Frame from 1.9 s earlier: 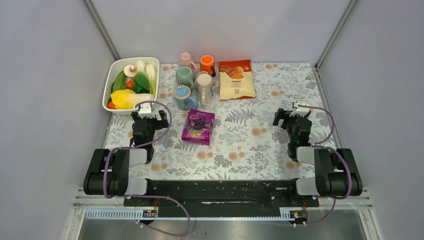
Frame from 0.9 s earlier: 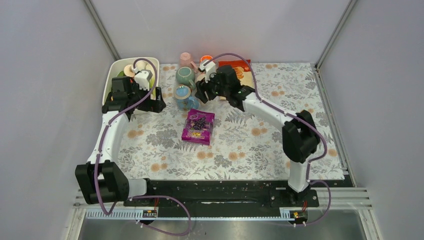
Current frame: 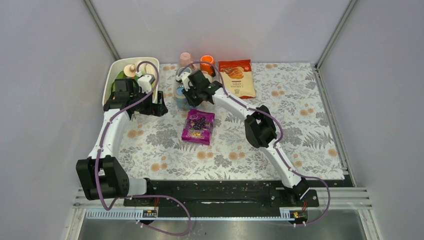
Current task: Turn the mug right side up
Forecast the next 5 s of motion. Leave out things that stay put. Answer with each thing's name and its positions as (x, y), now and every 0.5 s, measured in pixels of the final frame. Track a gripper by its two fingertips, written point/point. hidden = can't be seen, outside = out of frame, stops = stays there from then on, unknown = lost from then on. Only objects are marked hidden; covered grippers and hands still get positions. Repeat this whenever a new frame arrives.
blue patterned mug with yellow inside: (184, 98) (178, 94) (174, 70) (174, 67) (173, 67) (171, 90) (149, 115) (116, 130) (113, 130) stops
robot's left gripper: (152, 108)/(168, 110) (148, 99)/(164, 102) (157, 87)/(170, 85) (163, 78)/(171, 77) (170, 72)/(170, 71) (171, 85)/(171, 85) (154, 112)/(155, 112) (123, 130)/(124, 130) (120, 129)/(121, 129) (114, 124)/(128, 127) (115, 121)/(130, 124)
robot's right gripper: (190, 104)/(192, 102) (184, 102)/(186, 101) (177, 77)/(180, 77) (177, 78)/(179, 78) (176, 78)/(178, 78) (174, 95)/(178, 97) (172, 110)/(180, 113) (174, 110)/(186, 109) (192, 97)/(208, 92) (202, 98)/(214, 96) (207, 91)/(208, 91)

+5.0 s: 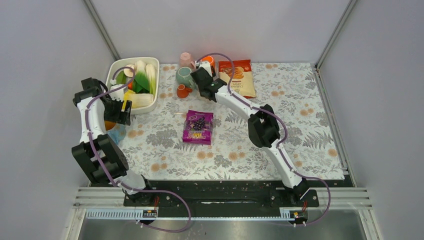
tall cream floral mug: (205, 88) (205, 93) (200, 85) (193, 76) (188, 75) (172, 93) (143, 119) (137, 124) stops
robot's left gripper: (116, 121)/(130, 124) (134, 110)/(149, 112) (165, 91)/(176, 89) (179, 91)/(186, 86) (184, 78)/(184, 78) (175, 95)/(176, 95) (150, 119)/(151, 120) (144, 128)/(145, 129) (137, 125)/(147, 132) (135, 119)/(148, 127) (135, 119)/(148, 127)
robot's right gripper: (207, 91)/(208, 91) (211, 98)/(212, 98) (207, 88)/(209, 88) (199, 84)/(201, 84) (195, 83)/(196, 84) (182, 95)/(191, 99) (189, 95)/(205, 94) (206, 77)/(219, 70) (211, 86)/(220, 76) (209, 90)/(213, 79) (208, 83)/(210, 79)

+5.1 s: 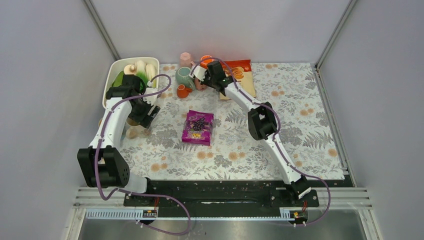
small salmon-pink mug: (201, 82) (202, 85) (205, 81) (200, 73) (192, 76) (180, 83) (164, 102) (154, 123) (159, 123) stops
robot's left gripper: (136, 119)/(149, 127) (138, 119)/(151, 127) (155, 102)/(169, 107) (181, 84)/(193, 87) (186, 83)/(193, 84) (184, 84)/(186, 85) (163, 101)/(164, 102) (161, 123)/(162, 124) (165, 126)/(166, 126) (160, 122)/(169, 131) (171, 85)/(178, 100)
robot's right gripper: (209, 81)/(210, 79) (211, 84)/(211, 84) (216, 82)/(216, 82) (198, 86)/(198, 86) (189, 88)/(189, 88) (181, 92)/(189, 94) (182, 108)/(195, 104) (195, 106)/(209, 102) (212, 98)/(227, 94) (216, 102)/(231, 98) (224, 104)/(240, 99)

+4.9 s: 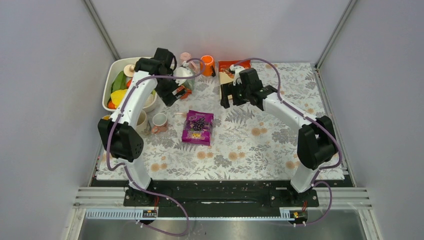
small red-orange mug: (184, 91) (184, 91) (184, 91) hidden (184, 87) (191, 91) (203, 91) (208, 94) (213, 117) (208, 113) (204, 109)
robot's left gripper: (162, 92)/(172, 106) (188, 88)/(189, 99) (188, 87)/(188, 96) (189, 92)/(189, 93) (189, 87)/(190, 89) (197, 84)/(198, 85) (209, 81)/(210, 82) (209, 80)/(214, 84) (202, 82)/(215, 93) (206, 105)/(213, 117) (210, 109)/(211, 110)
robot's right gripper: (222, 104)/(237, 99) (231, 110)/(246, 104) (234, 113)/(250, 107) (235, 113)/(251, 107) (235, 112)/(251, 106) (220, 105)/(233, 99) (206, 97)/(212, 94) (206, 96)/(206, 96) (213, 124)/(213, 124) (216, 124)/(216, 124) (216, 124)/(215, 116)

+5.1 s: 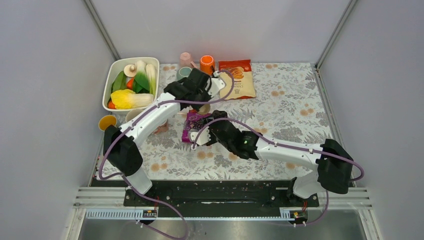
small red-orange mug: (203, 107) (162, 129) (121, 155) hidden hidden (109, 164) stops
round green mug: (186, 78) (186, 78) (186, 78) (186, 78) (186, 78) (186, 78) (186, 78) (186, 78) (184, 80) (187, 80) (198, 85)
robot's left gripper: (200, 103)/(201, 104) (151, 102)/(152, 103) (117, 157)/(118, 157) (106, 164)/(108, 164) (97, 162)/(110, 160) (117, 128)/(133, 135) (187, 80)/(191, 96) (202, 74)/(196, 88) (196, 80)/(196, 81) (199, 73)/(199, 75) (197, 72)/(199, 74)
robot's right gripper: (217, 124)/(215, 111) (214, 133)/(215, 115) (210, 138)/(211, 120) (208, 139)/(210, 121) (207, 131)/(213, 111) (213, 113)/(227, 98) (228, 119)/(243, 106) (233, 126)/(248, 113) (234, 128)/(248, 115) (234, 125)/(249, 112) (214, 108)/(228, 100)

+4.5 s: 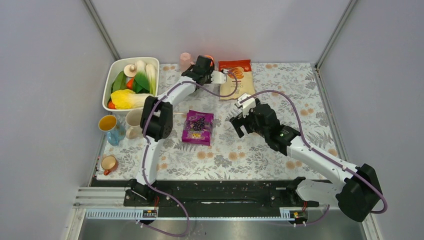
round green mug: (187, 80) (198, 85) (205, 88) hidden hidden hidden hidden (193, 112) (192, 117) (173, 129) (146, 152)
robot's left gripper: (199, 73)/(199, 75) (197, 73)/(199, 74) (202, 73)/(203, 74) (196, 74)/(208, 82) (201, 78)/(213, 95) (203, 100)/(212, 117) (209, 109)/(210, 112) (190, 103)/(190, 104) (188, 108)/(188, 108) (169, 119)/(169, 119) (134, 146)/(135, 146)
robot's right gripper: (234, 124)/(249, 112) (213, 107)/(228, 100) (202, 94)/(212, 90) (206, 103)/(207, 103) (209, 138)/(208, 136) (212, 134)/(212, 132) (209, 132)/(209, 129) (213, 130)/(215, 113) (214, 132)/(218, 113) (216, 130)/(222, 113) (215, 131)/(222, 113)

